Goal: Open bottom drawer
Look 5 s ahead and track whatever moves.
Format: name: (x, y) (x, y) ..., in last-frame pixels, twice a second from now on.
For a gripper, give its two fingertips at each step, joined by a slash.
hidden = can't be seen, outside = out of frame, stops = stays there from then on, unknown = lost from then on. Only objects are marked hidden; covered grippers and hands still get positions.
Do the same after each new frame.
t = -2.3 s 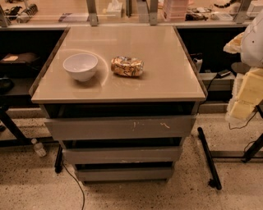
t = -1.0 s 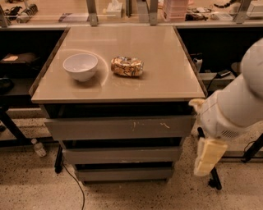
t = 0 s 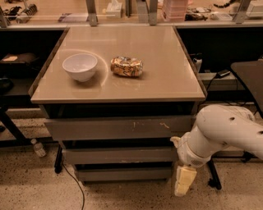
robot gripper with yellow fingers: (171, 139)/(178, 195) (171, 146)/(175, 202) (166, 154)/(168, 205) (161, 159)/(162, 206) (160, 163)/(159, 206) (158, 165)/(157, 207) (160, 167)/(158, 208) (159, 163)/(158, 204) (158, 162)/(157, 202) (155, 163)/(154, 203) (154, 164)/(154, 203)

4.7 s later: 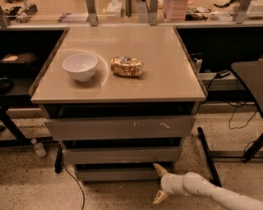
robot gripper with yellow fingers: (153, 164)/(153, 203) (154, 164)/(154, 203) (155, 162)/(155, 199) (156, 161)/(155, 194) (157, 160)/(155, 192) (157, 161)/(155, 189) (154, 162)/(152, 181) (153, 169)/(153, 180) (155, 171)/(154, 182) stops

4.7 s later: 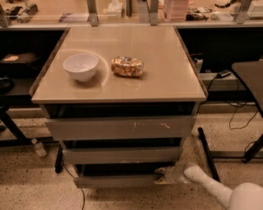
gray drawer: (124, 176) (123, 177) (123, 179) (123, 180) (123, 181) (123, 182) stops
robot gripper with yellow fingers: (155, 171)/(154, 182) (155, 173)/(154, 184) (157, 176)/(157, 186) (161, 180)/(161, 189) (162, 182)/(163, 191) (163, 185)/(163, 193) (163, 187)/(163, 196) (161, 187)/(161, 196) (161, 182)/(164, 203) (159, 173)/(164, 208) (156, 171)/(162, 208)

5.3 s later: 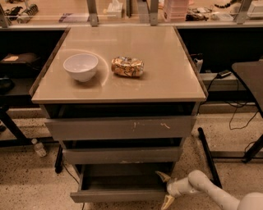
robot gripper with yellow fingers: (156, 171)/(162, 208) (157, 176)/(163, 208) (158, 181)/(164, 208) (157, 184)/(162, 208) (156, 192)/(157, 204) (156, 195)/(158, 207) (157, 196)/(159, 207) (157, 198)/(159, 208) stops

